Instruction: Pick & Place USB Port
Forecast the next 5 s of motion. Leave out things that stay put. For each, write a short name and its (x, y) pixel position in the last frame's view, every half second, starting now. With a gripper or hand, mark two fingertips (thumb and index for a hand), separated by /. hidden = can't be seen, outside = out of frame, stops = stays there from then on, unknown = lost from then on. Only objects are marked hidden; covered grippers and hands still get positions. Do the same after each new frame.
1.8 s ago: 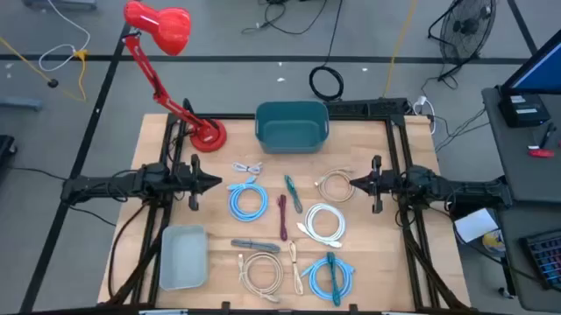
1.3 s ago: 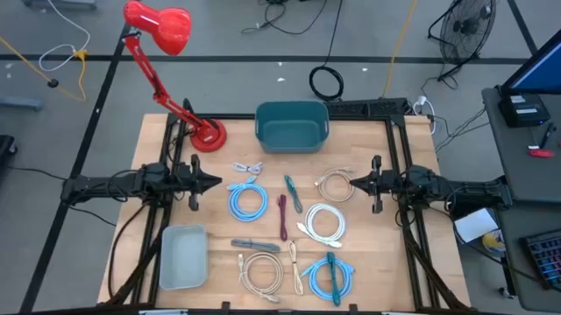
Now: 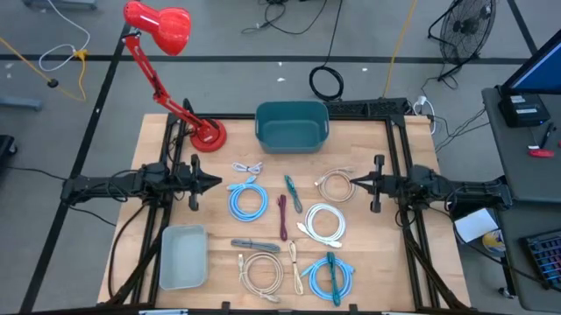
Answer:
robot's left gripper: (222, 181)/(222, 182) (222, 181)/(222, 182) (222, 181)/(222, 182) (215, 156)/(216, 158) (184, 130)/(184, 131) (178, 136)/(177, 136) (208, 141)/(207, 142) (245, 156)/(245, 158) (242, 163)/(243, 165) stops
robot's right gripper: (350, 184)/(350, 184) (357, 171)/(357, 171) (365, 149)/(365, 149) (370, 142)/(370, 142) stops

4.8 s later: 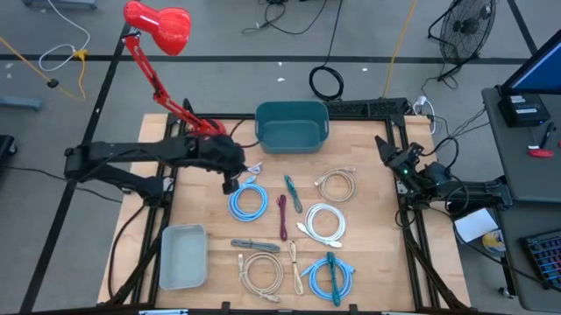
small white bundled cable: (247, 168) (247, 168) (247, 168) (247, 168) (247, 168) (247, 168) (247, 166) (245, 161) (235, 170) (216, 207) hidden
robot's left gripper: (247, 168)/(247, 169) (247, 158)/(247, 165) (245, 162)/(246, 172) (241, 166)/(242, 175) (241, 166)/(242, 174) (242, 168)/(242, 170) (241, 176)/(241, 176) (242, 167)/(242, 167) (233, 178)/(233, 178) (218, 209)/(218, 209) (200, 250)/(200, 250)

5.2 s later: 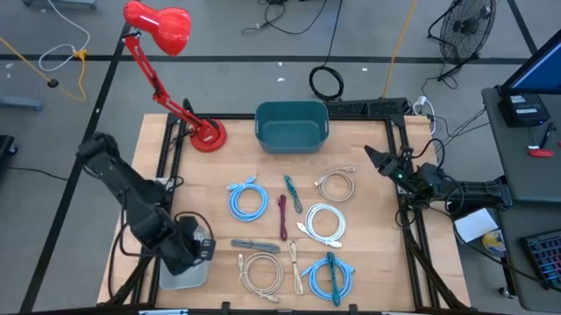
robot's left gripper: (199, 257)/(199, 257) (197, 256)/(197, 256) (195, 257)/(195, 257) (194, 255)/(198, 256) (202, 246)/(206, 247) (219, 186)/(222, 187) (236, 151)/(238, 154) (255, 181)/(256, 185) (256, 180)/(257, 184) (255, 182)/(256, 186) (255, 184)/(255, 188)
robot's right gripper: (363, 149)/(363, 149) (360, 153)/(360, 153) (361, 153)/(361, 153) (361, 153)/(361, 153) (361, 153)/(361, 153) (361, 153)/(361, 153) (361, 153)/(361, 153) (365, 152)/(365, 152) (362, 148)/(363, 140) (333, 175)/(335, 165) (338, 184)/(337, 176)

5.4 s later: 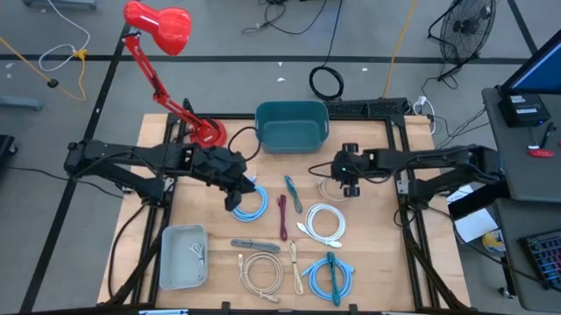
beige coiled cable: (336, 185) (336, 185) (336, 185) (334, 187) (332, 190) (327, 186) (312, 162) (299, 138) stops
robot's left gripper: (255, 186)/(256, 190) (255, 187)/(256, 191) (254, 192)/(255, 196) (254, 193)/(255, 197) (254, 192)/(255, 196) (253, 192)/(254, 196) (255, 188)/(255, 192) (253, 196)/(254, 200) (252, 199)/(253, 203) stops
robot's right gripper: (339, 173)/(339, 165) (333, 175)/(333, 167) (330, 174)/(330, 167) (332, 177)/(332, 170) (331, 175)/(331, 173) (330, 177)/(331, 176) (311, 137)/(311, 136) (300, 119)/(301, 118) (301, 115)/(301, 113) (300, 114)/(301, 112) (299, 120)/(299, 118)

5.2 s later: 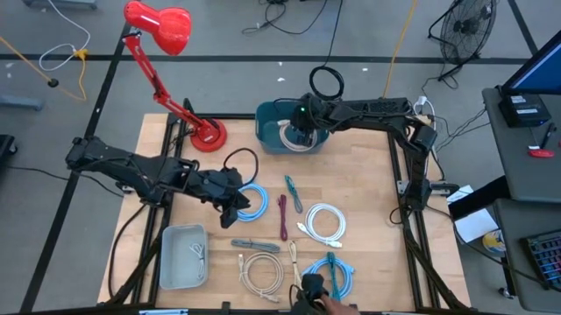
human hand: (317, 305)/(323, 296) (321, 302)/(326, 291) (329, 305)/(333, 295) (330, 306)/(335, 296) (324, 312)/(330, 300) outside outside outside outside outside outside
robot's left gripper: (249, 202)/(250, 206) (248, 203)/(249, 207) (248, 203)/(249, 207) (248, 203)/(249, 207) (248, 202)/(249, 207) (249, 201)/(250, 205) (252, 193)/(253, 197) (261, 186)/(262, 190) (264, 184)/(265, 188) stops
robot's right gripper: (299, 121)/(299, 119) (302, 115)/(303, 114) (308, 125)/(308, 123) (309, 127)/(309, 125) (304, 133)/(306, 126) (292, 107)/(296, 100) (297, 120)/(299, 114) (307, 170)/(305, 163) (343, 159)/(345, 151) (327, 178)/(330, 172) (321, 186)/(323, 179)

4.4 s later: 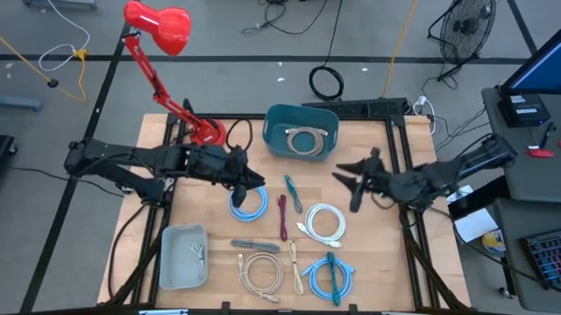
robot's left gripper: (265, 180)/(266, 183) (265, 181)/(266, 185) (254, 186)/(255, 190) (268, 189)/(270, 192) (280, 185)/(282, 188) (280, 192)/(282, 194) (279, 196)/(281, 199) (263, 207)/(265, 210) (252, 207)/(253, 211) (236, 183)/(236, 188) (219, 175)/(219, 180)
robot's right gripper: (332, 173)/(335, 166) (322, 188)/(324, 181) (321, 183)/(323, 176) (325, 179)/(327, 172) (329, 194)/(330, 188) (331, 198)/(332, 191) (322, 201)/(324, 195) (309, 193)/(312, 189) (298, 198)/(302, 194) (295, 197)/(299, 193) (293, 195)/(298, 191)

